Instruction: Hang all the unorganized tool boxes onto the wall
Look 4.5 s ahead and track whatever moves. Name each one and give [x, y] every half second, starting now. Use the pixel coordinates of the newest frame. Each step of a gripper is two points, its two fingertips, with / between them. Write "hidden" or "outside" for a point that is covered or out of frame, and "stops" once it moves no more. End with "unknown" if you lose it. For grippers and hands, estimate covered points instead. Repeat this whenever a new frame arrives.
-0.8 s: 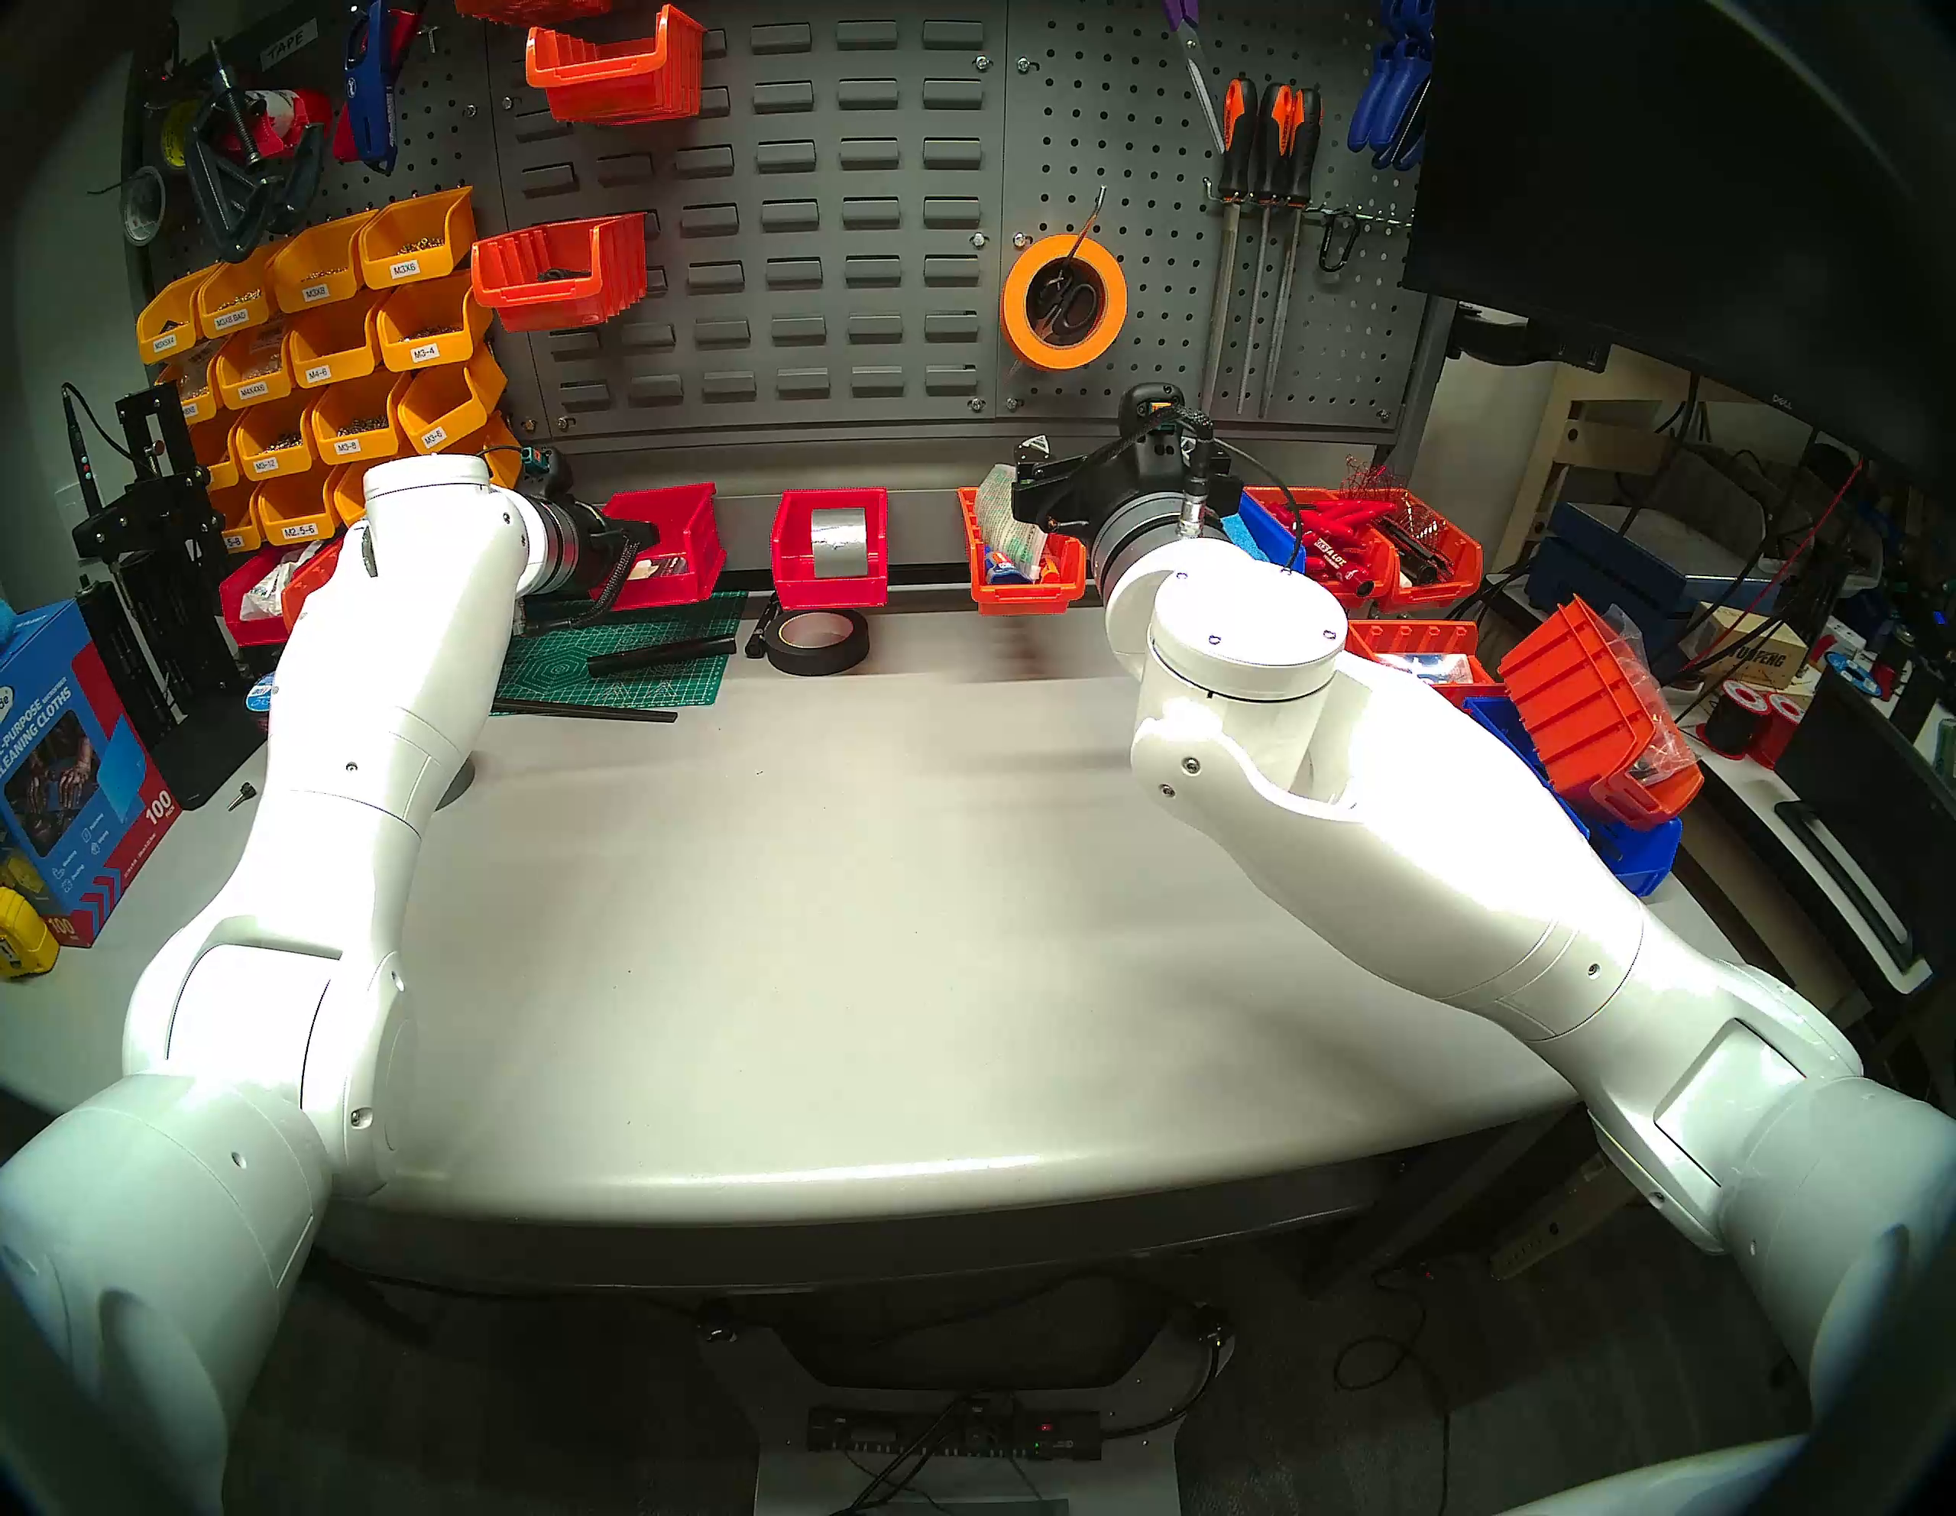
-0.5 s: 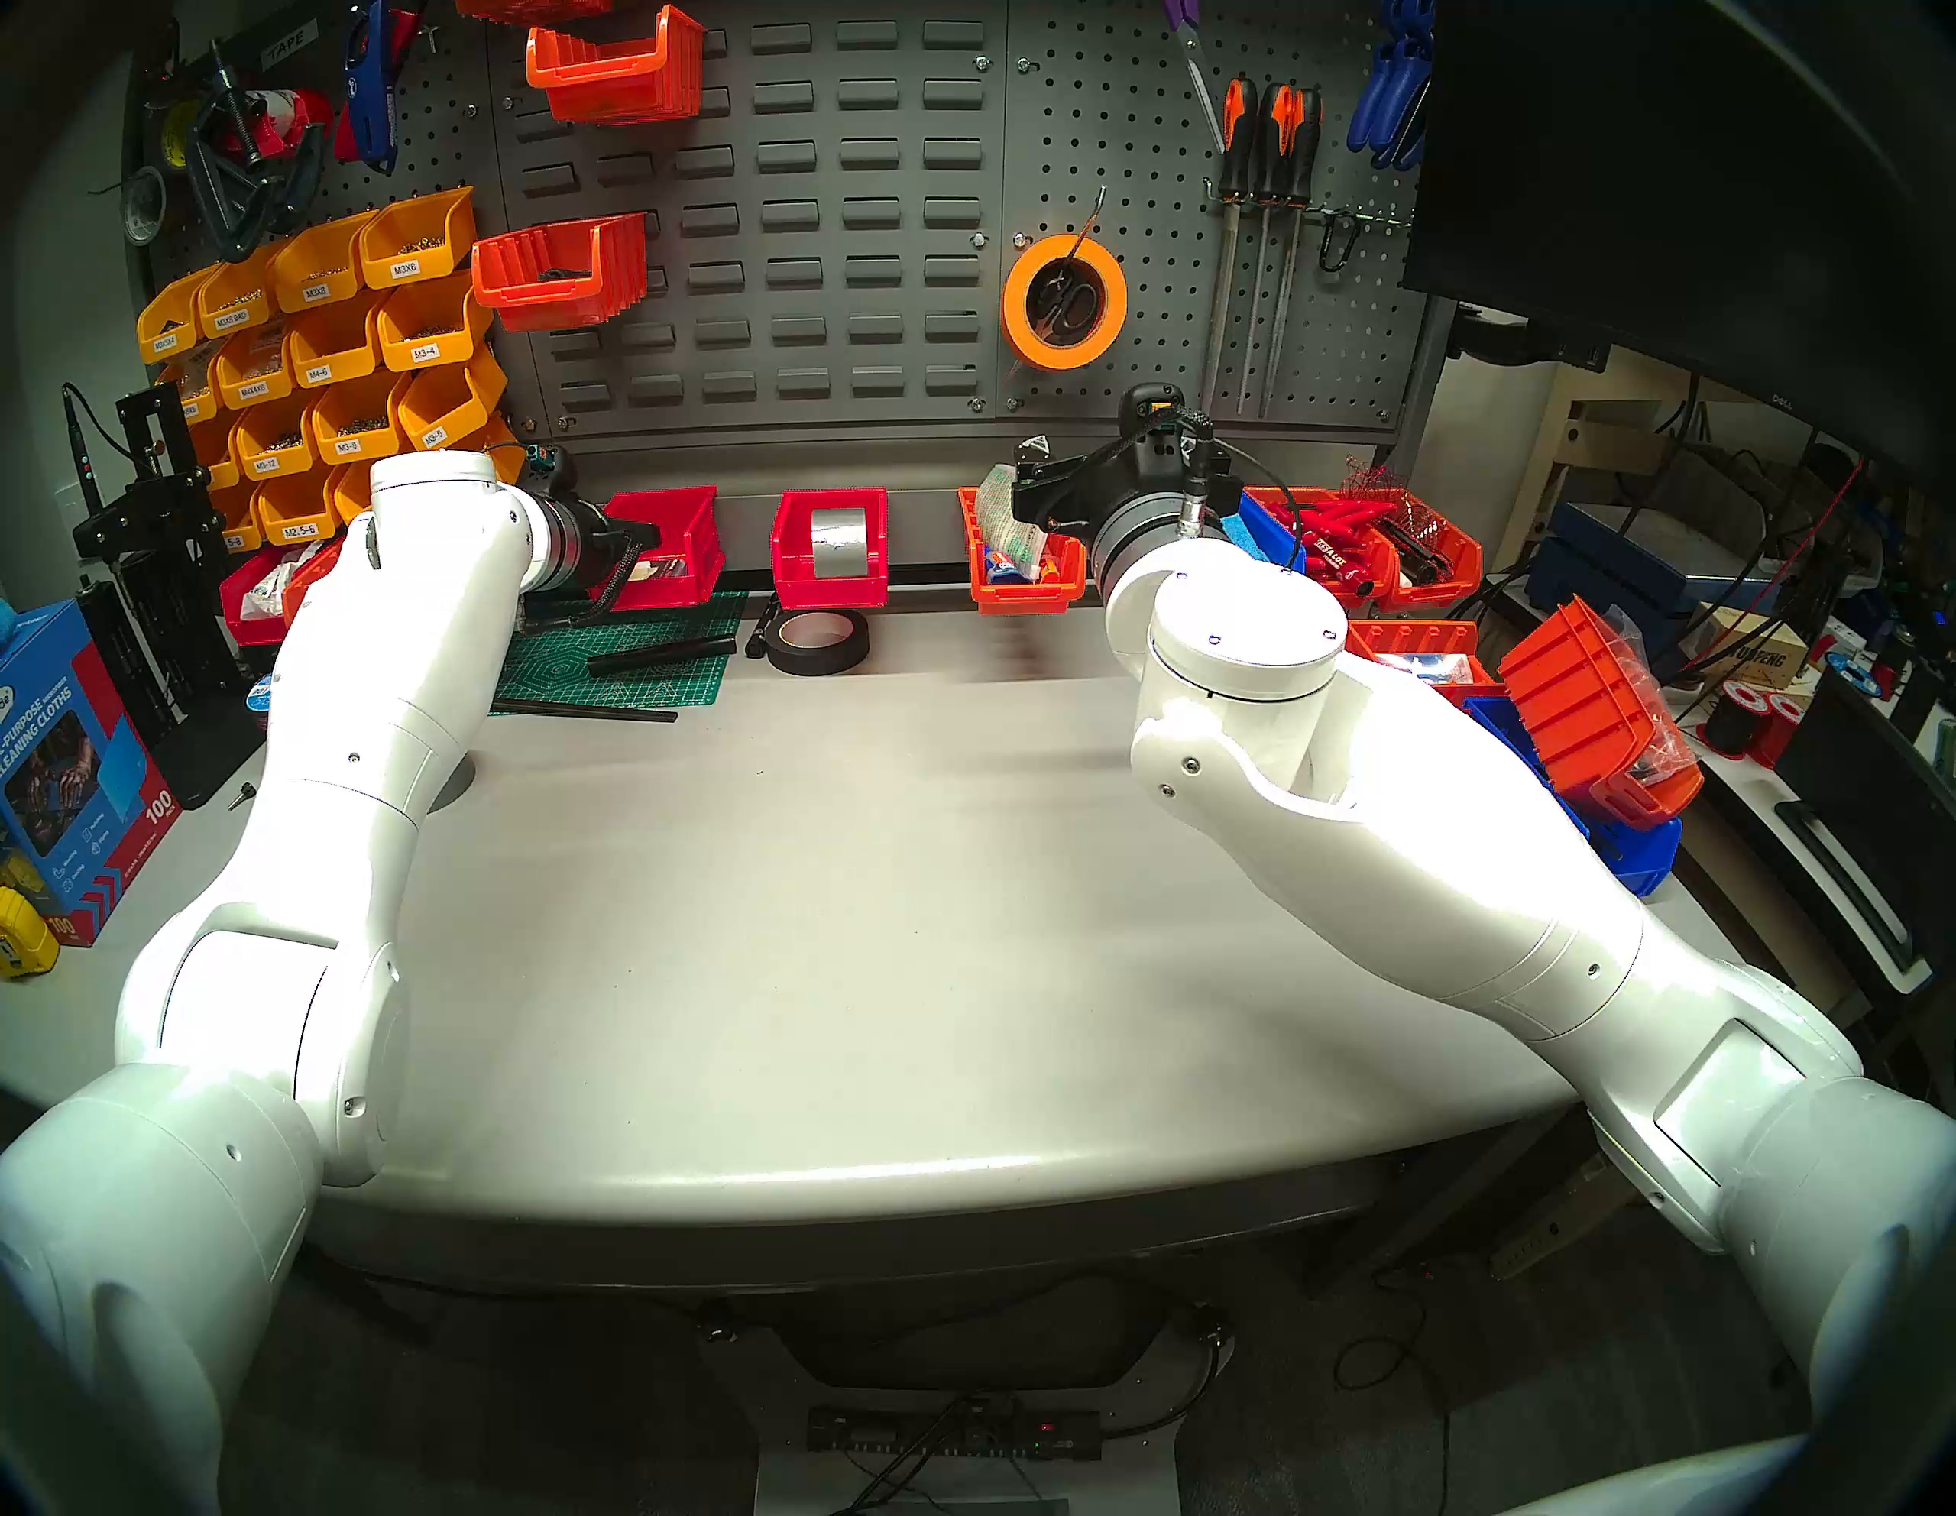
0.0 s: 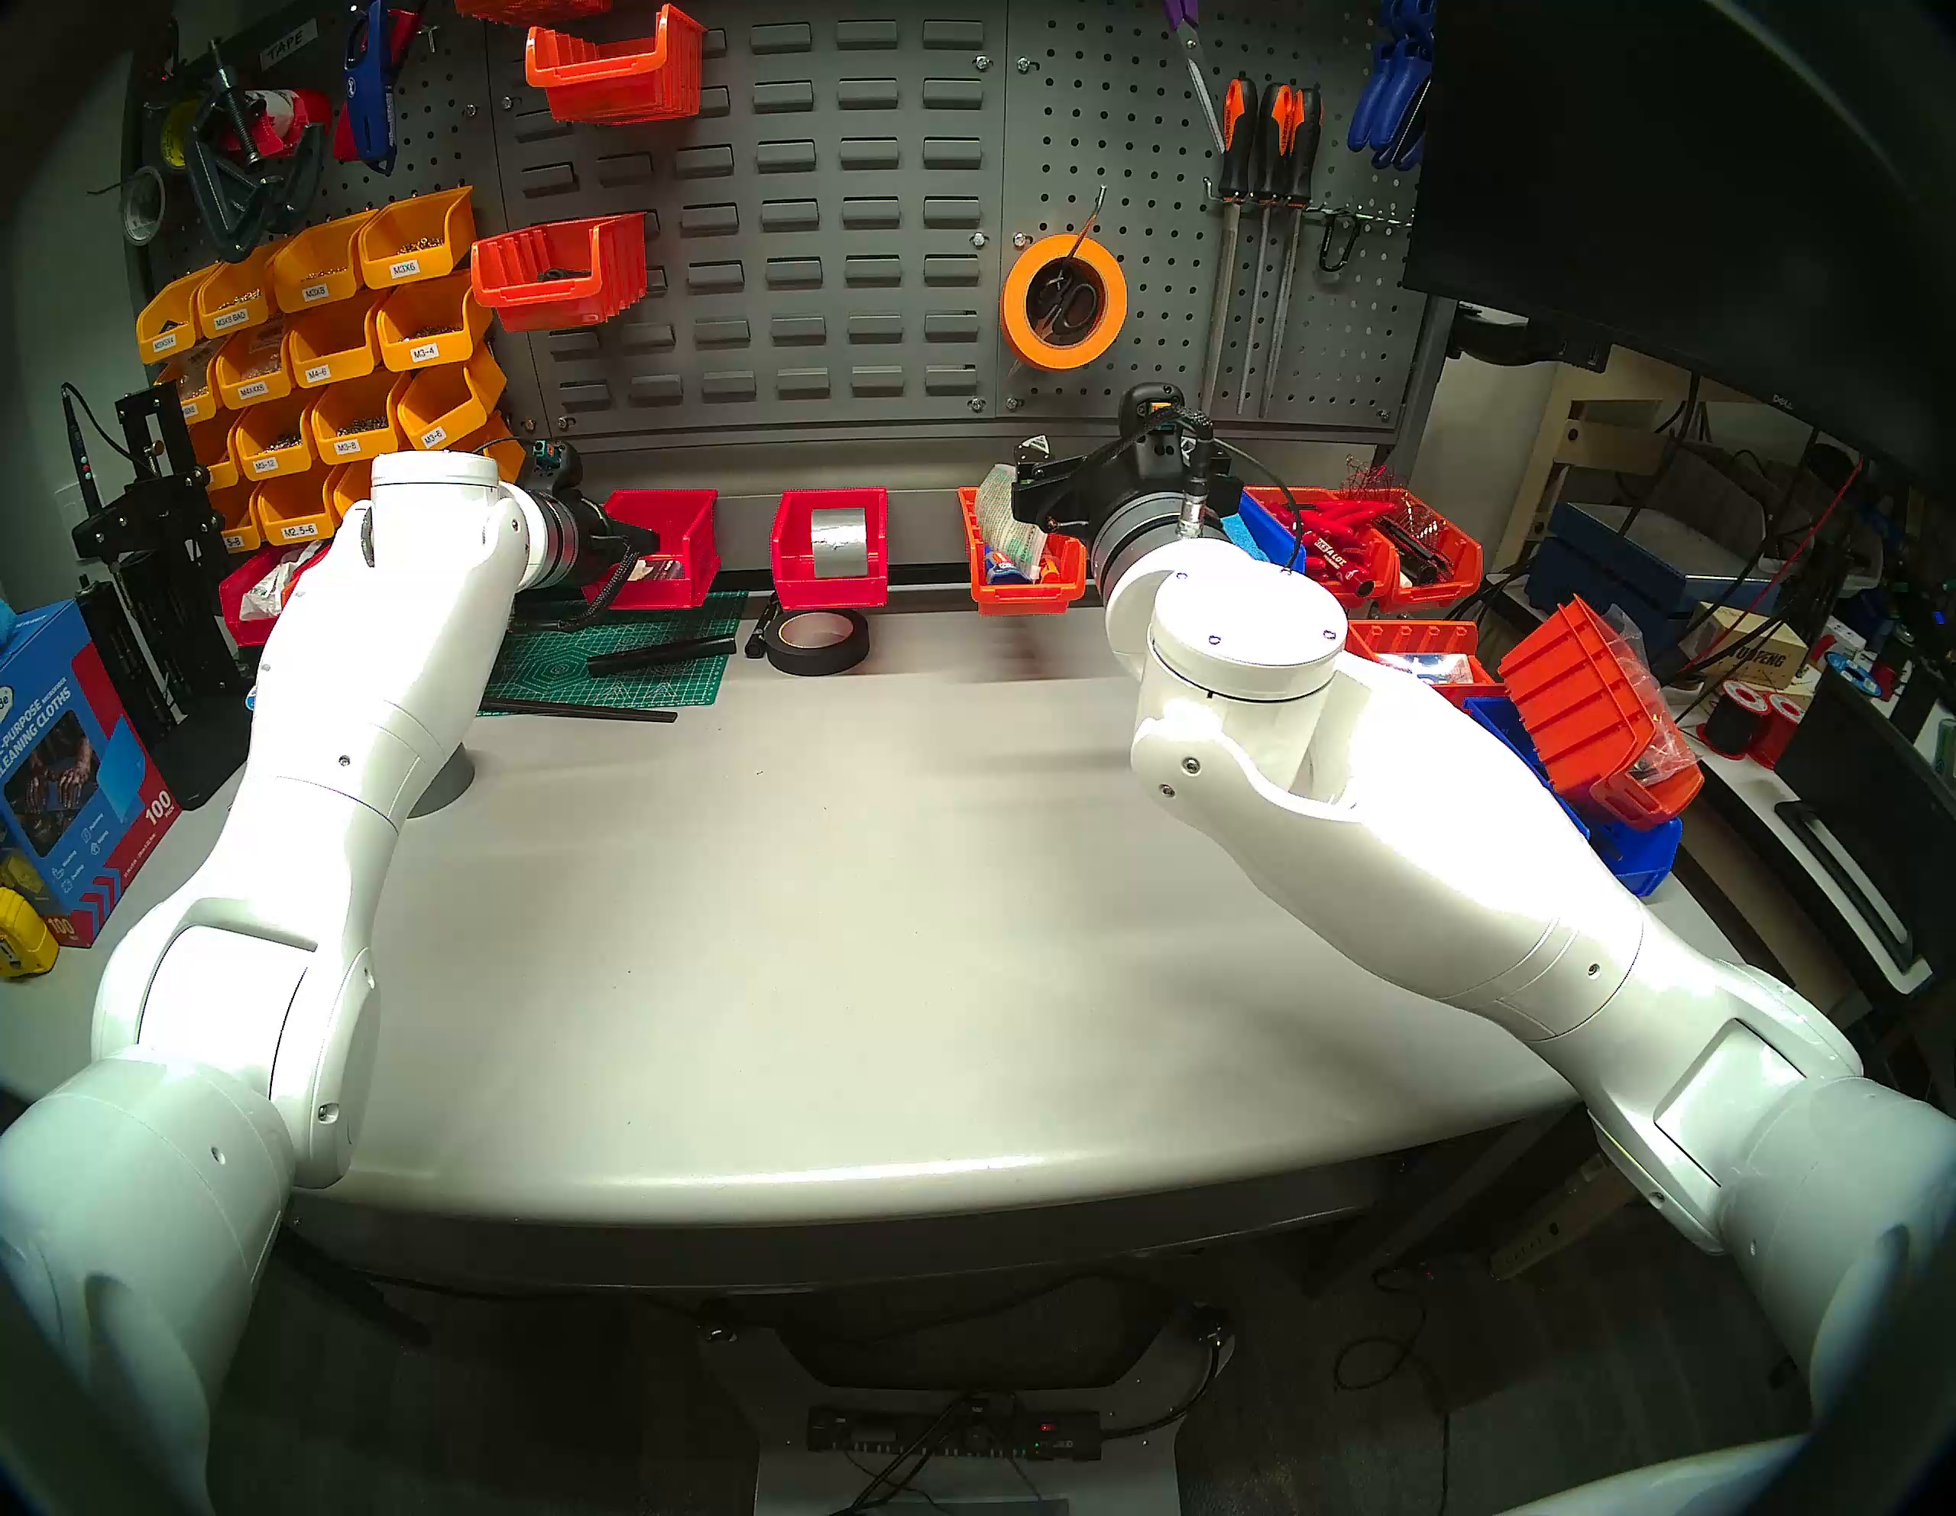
robot's left gripper: [597, 536]/[609, 537] [595, 542]/[606, 542] [595, 543]/[607, 542] [576, 556]/[630, 551] [568, 551]/[646, 549] [575, 557]/[654, 556] [544, 514]/[626, 509] [500, 435]/[586, 425] [380, 416]/[469, 396] [334, 432]/[425, 407]

